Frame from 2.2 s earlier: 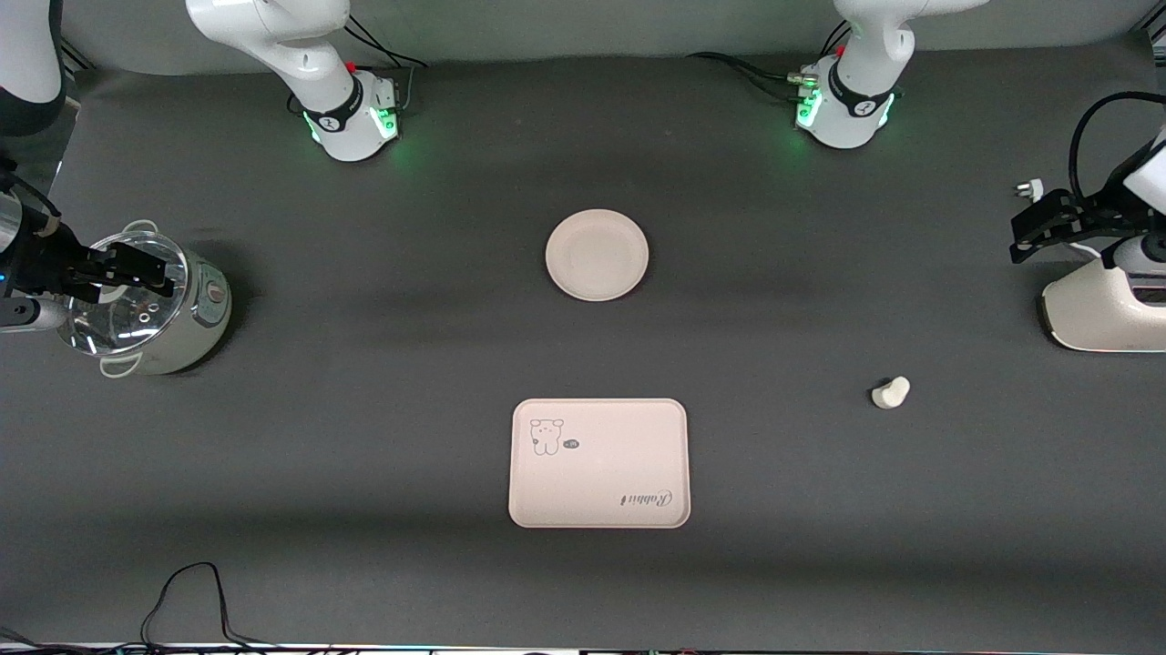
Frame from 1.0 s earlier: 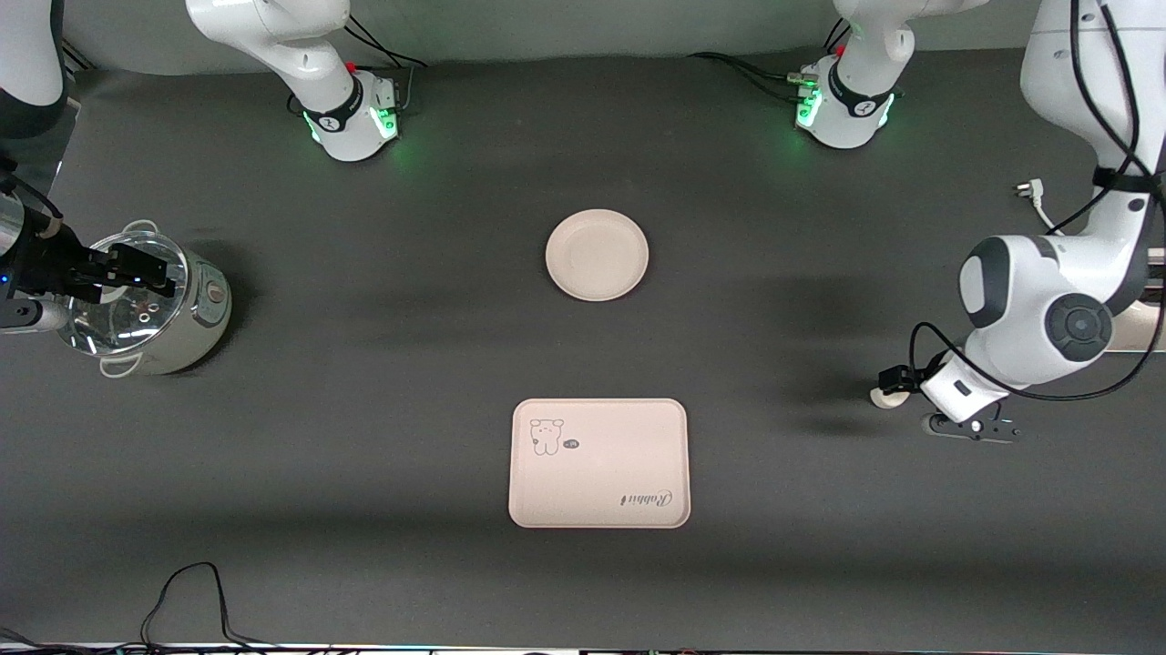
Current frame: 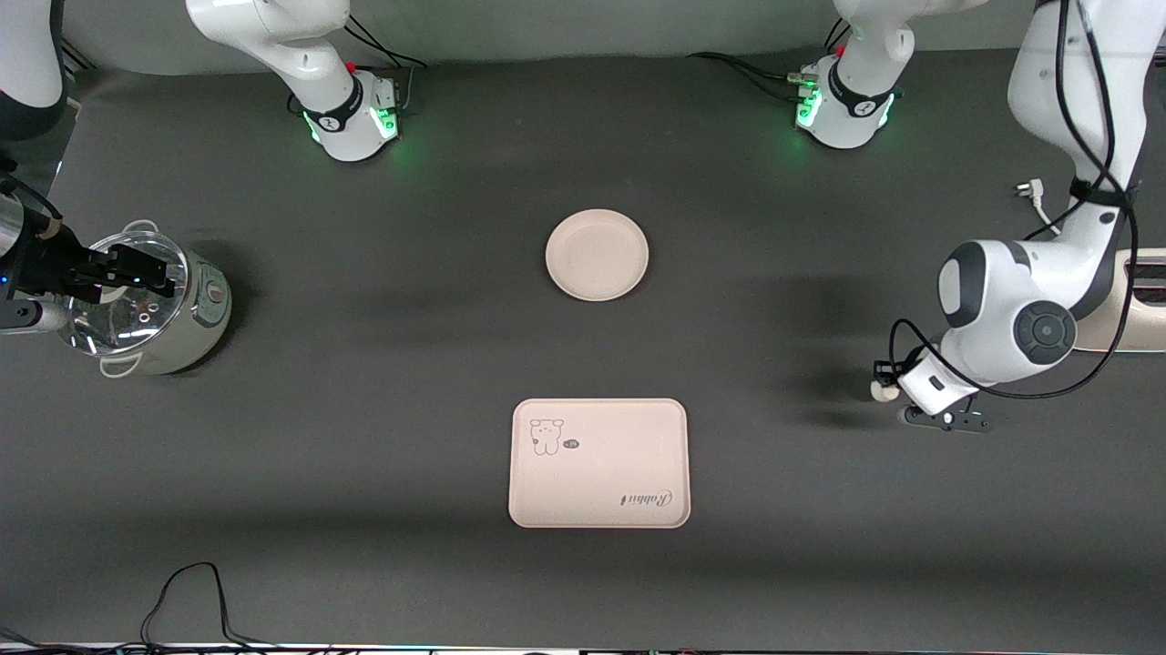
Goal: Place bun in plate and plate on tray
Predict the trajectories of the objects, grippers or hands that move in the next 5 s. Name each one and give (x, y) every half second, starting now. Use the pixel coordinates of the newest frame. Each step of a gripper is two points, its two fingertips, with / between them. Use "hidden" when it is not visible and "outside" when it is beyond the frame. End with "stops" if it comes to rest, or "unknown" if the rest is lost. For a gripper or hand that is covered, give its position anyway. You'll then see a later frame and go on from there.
small white bun: (887, 386) hidden hidden hidden hidden hidden (583, 266) stops
robot's left gripper: (882, 380)/(891, 381) (726, 282)/(732, 282) (620, 270)/(625, 270) (607, 275)/(613, 275) (593, 274)/(626, 272) (617, 297)/(667, 294) (818, 366)/(887, 362) (993, 332)/(1068, 327) (1000, 312)/(1076, 308) stops
robot's right gripper: (102, 296)/(169, 291) (101, 296)/(168, 291) (102, 296)/(169, 291) (102, 296)/(169, 291) (102, 296)/(169, 291) (102, 296)/(169, 291) (147, 290)/(213, 286) (354, 219)/(417, 225) (494, 162)/(556, 168) (490, 212)/(544, 208) (506, 256)/(551, 251)

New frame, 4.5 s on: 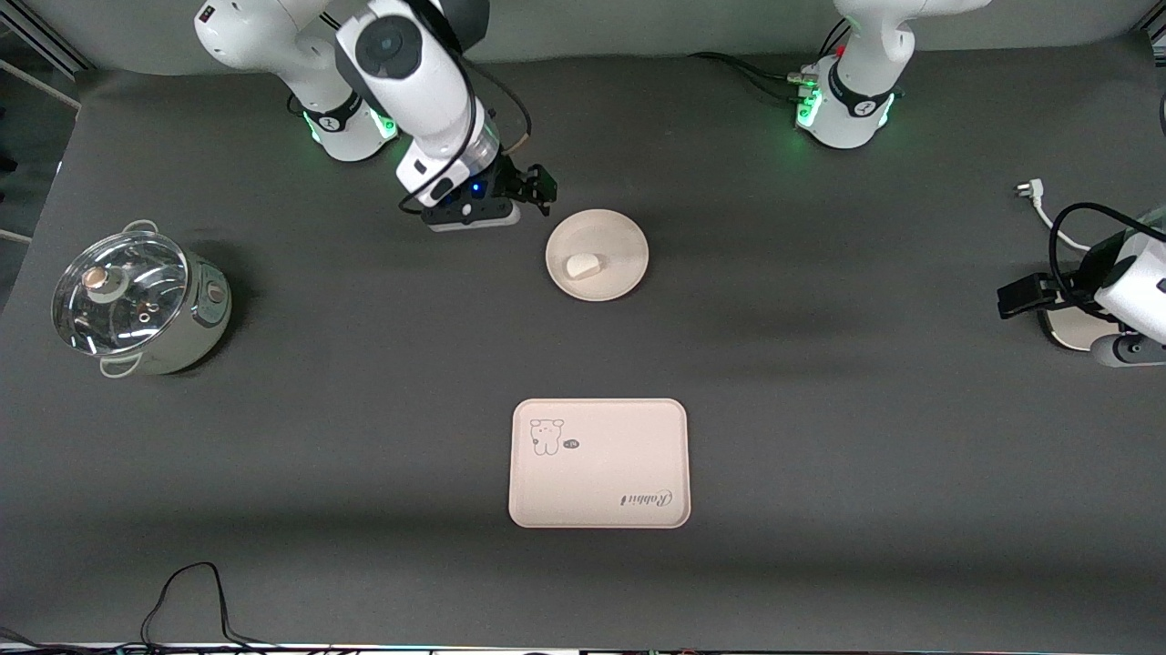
small white bun: (583, 266) (583, 266) (583, 266) (580, 264) (575, 261) (572, 250) (569, 243) (568, 239) (564, 219) (571, 290) (580, 373)
round cream plate: (598, 255) (598, 255) (598, 255) (598, 255) (598, 255) (596, 255) (593, 257) (594, 255) (595, 229) (604, 300) (614, 385)
robot's right gripper: (491, 215)/(545, 211) (508, 258)/(553, 253) (524, 271)/(566, 268) (518, 268)/(560, 264) (518, 265)/(558, 261) (534, 262)/(549, 260) (539, 261)/(545, 261) (543, 258)/(545, 258) (539, 235)/(541, 234) (555, 280)/(557, 280) (555, 390)/(557, 390)

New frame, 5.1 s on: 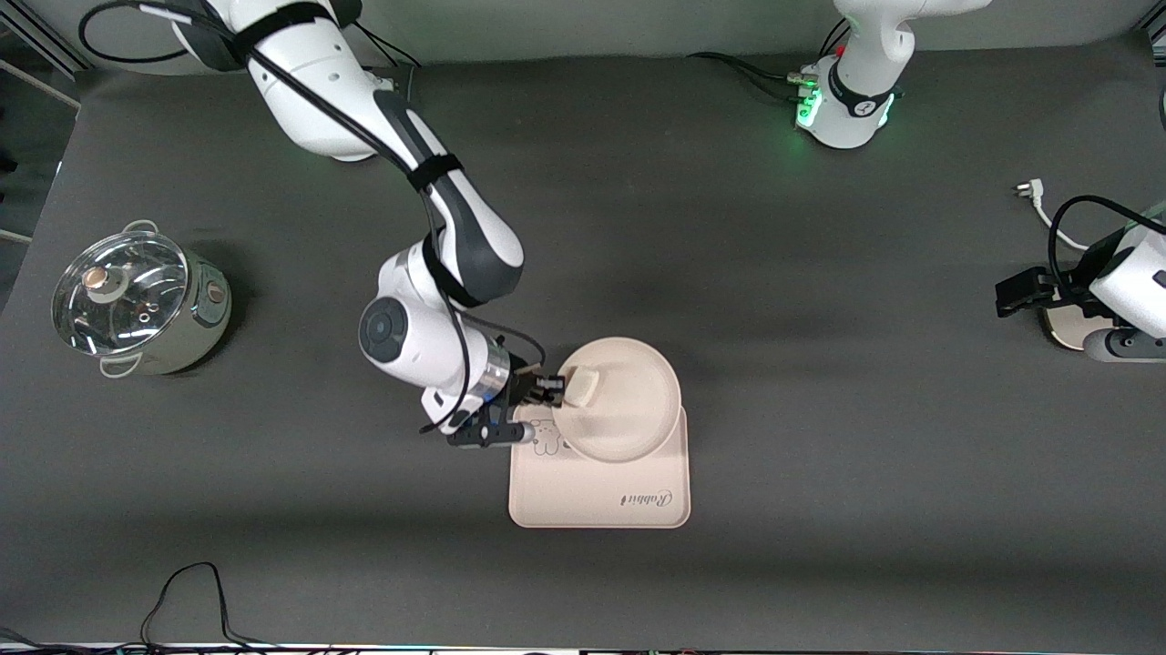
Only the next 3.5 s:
small white bun: (581, 388) (578, 417) (574, 446) stops
round cream plate: (616, 400) (609, 431) (602, 462) stops
robot's right gripper: (555, 405)/(557, 404) (547, 451)/(549, 451) (547, 462)/(550, 462) (532, 458)/(569, 458) (454, 394)/(506, 393) (253, 283)/(314, 281) (131, 271)/(201, 268) (98, 272)/(169, 270)

